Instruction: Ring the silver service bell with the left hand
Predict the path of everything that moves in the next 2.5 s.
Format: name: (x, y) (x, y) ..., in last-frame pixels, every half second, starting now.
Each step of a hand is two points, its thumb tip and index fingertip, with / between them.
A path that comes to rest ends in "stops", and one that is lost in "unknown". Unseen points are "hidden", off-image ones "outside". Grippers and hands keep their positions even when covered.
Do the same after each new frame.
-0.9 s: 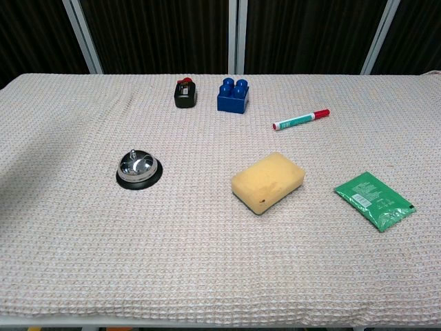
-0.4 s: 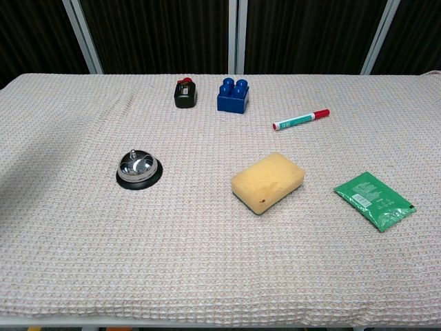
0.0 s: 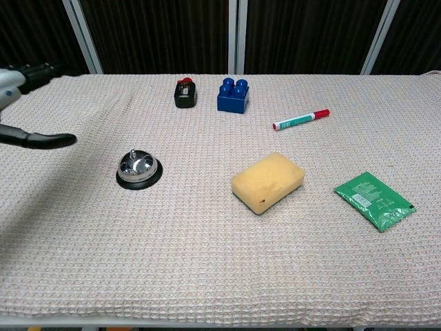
left hand: (76, 139)/(80, 72) (149, 165)/(152, 115) (147, 197)/(151, 148) (149, 191)/(152, 143) (146, 182)/(150, 133) (136, 157)/(140, 108)

